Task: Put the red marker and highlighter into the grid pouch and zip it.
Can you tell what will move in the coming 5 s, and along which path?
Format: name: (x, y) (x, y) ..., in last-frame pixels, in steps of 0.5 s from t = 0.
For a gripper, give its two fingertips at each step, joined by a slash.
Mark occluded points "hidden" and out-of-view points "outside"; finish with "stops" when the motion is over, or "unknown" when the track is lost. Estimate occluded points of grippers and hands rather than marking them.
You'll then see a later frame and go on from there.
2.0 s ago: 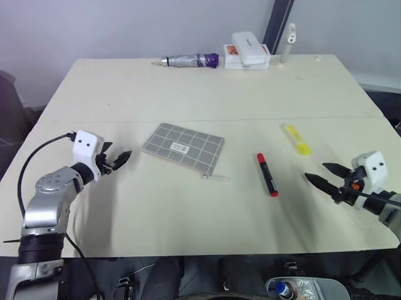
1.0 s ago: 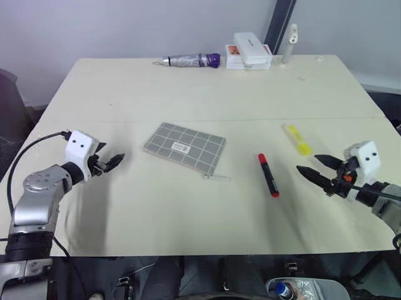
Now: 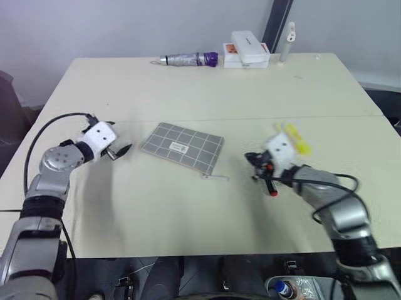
gray grid pouch: (184, 148) (184, 148) (182, 148) (177, 146) (176, 145) (178, 132) (188, 132) (197, 135) (206, 137) (218, 139) (221, 130)
left gripper: (132, 144)/(116, 123) (141, 143)/(131, 119) (147, 148)/(141, 121) (150, 158)/(150, 127) (153, 158)/(158, 145) (159, 141)/(157, 136) (170, 141)/(166, 138) (180, 146)/(176, 142) (190, 150)/(187, 147) (197, 154)/(193, 151) (199, 146)/(195, 143)
right gripper: (244, 155)/(247, 153) (226, 151)/(229, 148) (216, 143)/(220, 140) (211, 139)/(214, 136) (209, 139)/(213, 136) (237, 125)/(245, 119) (242, 130)/(253, 120) (234, 135)/(241, 128) (226, 139)/(229, 137) (198, 156)/(200, 154) (188, 167)/(197, 151)

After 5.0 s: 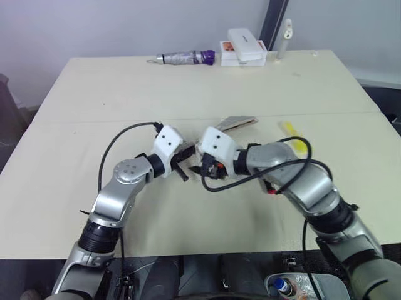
gray grid pouch: (221, 130) (212, 122) (214, 125) (214, 125) (217, 127) (220, 131) (226, 138) (230, 140) (226, 133) (224, 127) (220, 126)
red and black marker: (263, 172) (268, 174) (269, 172) (270, 145) (263, 143) (264, 145) (257, 148) (243, 149) hidden hidden hidden
left gripper: (199, 146)/(195, 143) (190, 136)/(187, 133) (191, 137)/(189, 133) (192, 137)/(189, 133) (194, 138)/(191, 134) (196, 141)/(194, 137) (202, 148)/(201, 144) (205, 151)/(205, 147) (202, 142)/(200, 139) (201, 137)/(199, 134) (198, 136)/(195, 133)
right gripper: (188, 167)/(197, 151) (261, 164)/(282, 149) (268, 186)/(281, 178) (278, 158)/(284, 150) (271, 155)/(277, 147) (272, 155)/(278, 148) (263, 155)/(266, 149) (257, 152)/(263, 144) (286, 155)/(304, 140) (291, 147)/(307, 134) (299, 144)/(308, 136)

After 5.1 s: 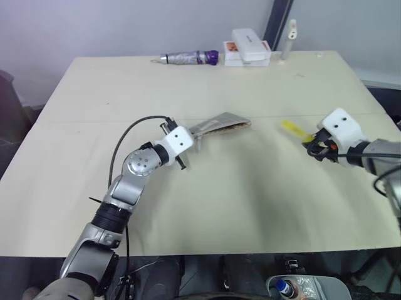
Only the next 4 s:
gray grid pouch: (219, 126) (228, 128) (232, 138) (237, 144) (238, 124) (242, 114) (244, 114) (234, 127) (223, 141)
yellow highlighter: (298, 131) (271, 141) (259, 149) (246, 151) (244, 120) (253, 101) (258, 96) hidden hidden
left gripper: (197, 136)/(194, 133) (204, 138)/(202, 135) (210, 147)/(210, 144) (216, 152)/(216, 149) (214, 134)/(211, 131) (225, 127)/(222, 123) (226, 128)/(222, 123) (209, 140)/(202, 130) (193, 151)/(182, 136)
right gripper: (301, 143)/(309, 137) (274, 152)/(282, 142) (261, 158)/(268, 147) (248, 162)/(256, 147) (249, 148)/(265, 119) (230, 144)/(242, 127) (228, 135)/(238, 127) (250, 140)/(265, 127) (272, 145)/(292, 126)

